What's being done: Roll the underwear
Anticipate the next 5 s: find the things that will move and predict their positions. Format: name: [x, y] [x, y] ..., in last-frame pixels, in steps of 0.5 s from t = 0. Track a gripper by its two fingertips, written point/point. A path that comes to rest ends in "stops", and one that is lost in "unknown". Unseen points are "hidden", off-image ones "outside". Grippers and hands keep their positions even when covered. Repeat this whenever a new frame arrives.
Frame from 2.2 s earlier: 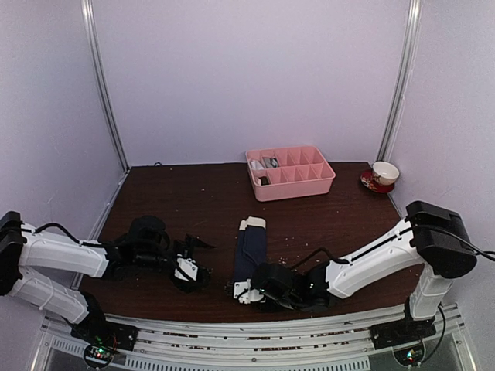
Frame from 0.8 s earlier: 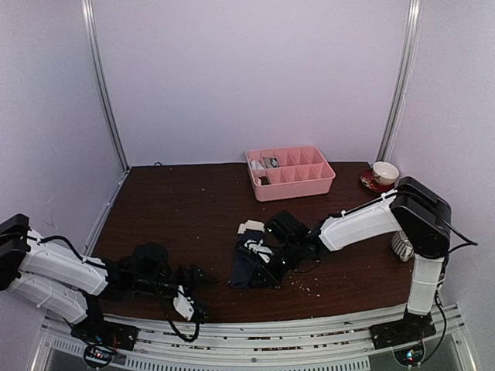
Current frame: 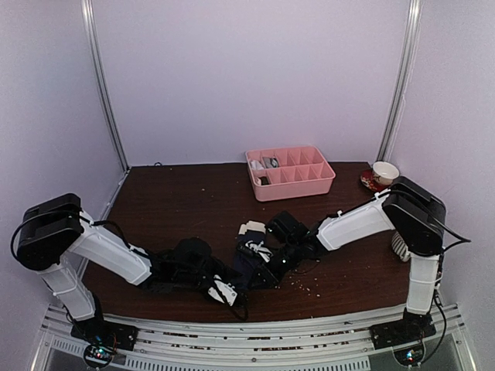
left gripper: [243, 275]/[244, 294] [246, 277]/[257, 294] [251, 272]/[244, 281] [246, 272]/[241, 278] [244, 272]/[240, 277] [242, 272]/[239, 277] [240, 272]/[236, 276] [236, 269]/[229, 276] [228, 266]/[220, 278] [217, 265]/[215, 290] [231, 273]/[230, 301]
right gripper: [248, 283]/[254, 288] [251, 280]/[256, 286] [280, 265]/[277, 285] [263, 294]/[272, 309] [237, 291]/[249, 308] [236, 286]/[244, 298] [236, 278]/[243, 289] [237, 273]/[245, 283] [239, 272]/[248, 280] [244, 277]/[250, 283] [245, 278]/[250, 284]

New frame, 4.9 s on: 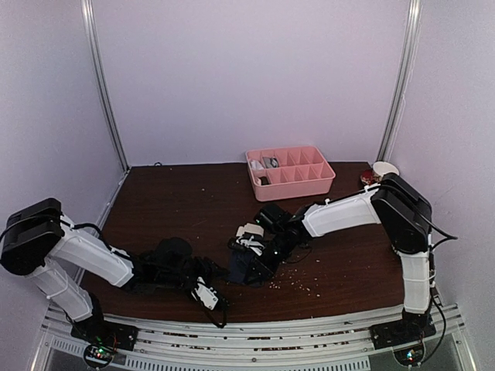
left gripper: [230, 273]/[227, 301] [235, 274]/[238, 300] [240, 276]/[247, 296] [246, 276]/[245, 287] [245, 273]/[238, 279] [239, 272]/[234, 278] [237, 272]/[232, 278] [236, 271]/[231, 277] [235, 270]/[230, 275] [226, 266]/[215, 278] [215, 261]/[194, 281]
right gripper: [244, 277]/[250, 284] [246, 278]/[251, 284] [253, 272]/[256, 279] [264, 271]/[267, 290] [265, 280]/[272, 302] [247, 288]/[258, 305] [235, 288]/[247, 303] [235, 282]/[244, 295] [234, 277]/[242, 287] [235, 273]/[243, 282] [236, 270]/[245, 278]

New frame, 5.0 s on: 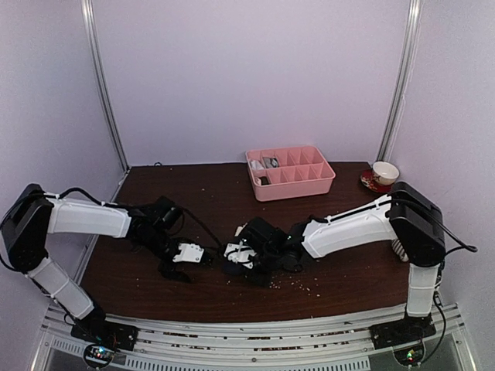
navy underwear with cream waistband: [241, 254] [239, 260] [241, 260] [243, 260] [246, 260] [254, 262] [256, 261] [255, 262] [255, 262] [253, 261] [243, 262]
left gripper: [214, 260]/[193, 281] [209, 260]/[207, 285] [225, 270]/[226, 297] [235, 272]/[240, 295] [246, 274]/[254, 293] [252, 272]/[247, 283] [246, 272]/[241, 279] [244, 273]/[239, 279] [244, 273]/[239, 279] [242, 272]/[238, 278] [234, 270]/[223, 279]
right gripper: [236, 270]/[245, 277] [237, 277]/[243, 282] [237, 277]/[243, 282] [242, 276]/[247, 282] [247, 276]/[252, 281] [280, 259]/[278, 278] [273, 277]/[278, 298] [237, 289]/[247, 305] [239, 282]/[246, 294] [238, 277]/[245, 287] [232, 277]/[240, 287]

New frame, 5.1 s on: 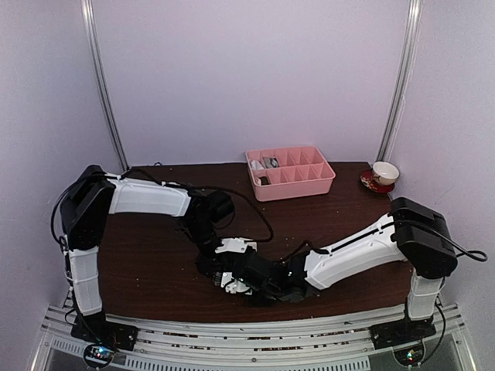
navy underwear with cream waistband: [241, 263] [235, 267] [231, 269] [232, 269] [235, 269] [239, 264] [242, 260] [241, 258] [237, 257] [235, 257] [231, 257]
left gripper: [231, 270]/[220, 279] [213, 242]/[199, 266] [201, 264]/[196, 290] [221, 273]/[222, 301] [226, 276]/[232, 301] [233, 277]/[243, 295] [238, 268]/[233, 276] [234, 265]/[230, 271] [229, 263]/[225, 270] [226, 263]/[222, 269] [223, 261]/[217, 268]
right gripper: [230, 277]/[239, 288] [228, 279]/[237, 288] [230, 281]/[235, 287] [230, 281]/[235, 287] [230, 281]/[235, 287] [250, 269]/[252, 280] [264, 274]/[270, 299] [232, 293]/[244, 310] [223, 278]/[232, 289] [221, 274]/[230, 285] [217, 271]/[226, 282]

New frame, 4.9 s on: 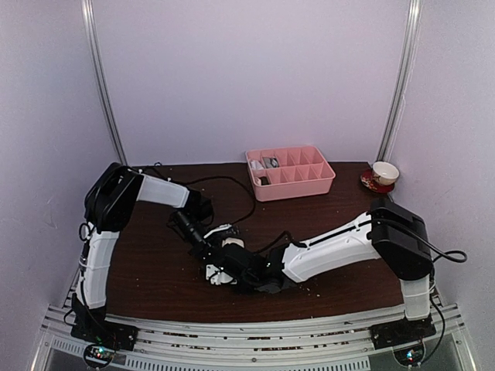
navy underwear with cream waistband: [232, 257] [224, 260] [220, 269] [219, 264] [221, 263] [224, 262] [231, 260] [231, 260] [230, 260] [228, 258] [225, 256]
left gripper: [224, 262]/[219, 268] [216, 254]/[202, 266] [186, 249]/[180, 271] [200, 258]/[195, 279] [215, 262]/[210, 278] [222, 263]/[216, 277] [228, 260]/[221, 271] [227, 260]/[222, 269] [225, 260]/[220, 266] [221, 258]/[216, 264] [219, 255]/[212, 264]
right gripper: [217, 271]/[227, 281] [215, 274]/[225, 284] [215, 274]/[221, 282] [217, 268]/[223, 274] [219, 266]/[225, 272] [222, 265]/[228, 271] [231, 265]/[238, 273] [233, 272]/[244, 288] [223, 274]/[237, 292] [216, 268]/[226, 280] [219, 263]/[229, 272]

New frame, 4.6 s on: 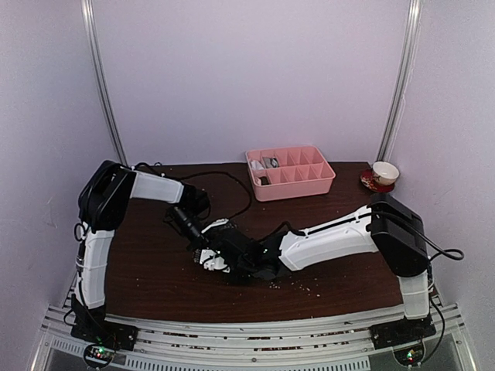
navy underwear with cream waistband: [227, 257] [224, 256] [227, 248] [226, 246] [229, 244] [233, 246] [237, 251] [236, 253] [237, 249] [246, 205] [257, 151]
left gripper: [220, 257]/[215, 264] [218, 254]/[210, 264] [211, 244]/[201, 267] [218, 243]/[211, 258] [227, 242]/[217, 256] [233, 244]/[222, 255] [233, 247]/[223, 258] [230, 248]/[218, 265] [223, 243]/[211, 265] [194, 207]/[191, 234] [191, 209]/[188, 237]
right gripper: [217, 267]/[226, 277] [220, 261]/[230, 270] [222, 250]/[229, 256] [222, 244]/[229, 250] [227, 243]/[233, 249] [232, 245]/[238, 251] [235, 249]/[241, 254] [234, 248]/[240, 253] [235, 242]/[241, 248] [245, 201]/[249, 209] [254, 147]/[257, 160]

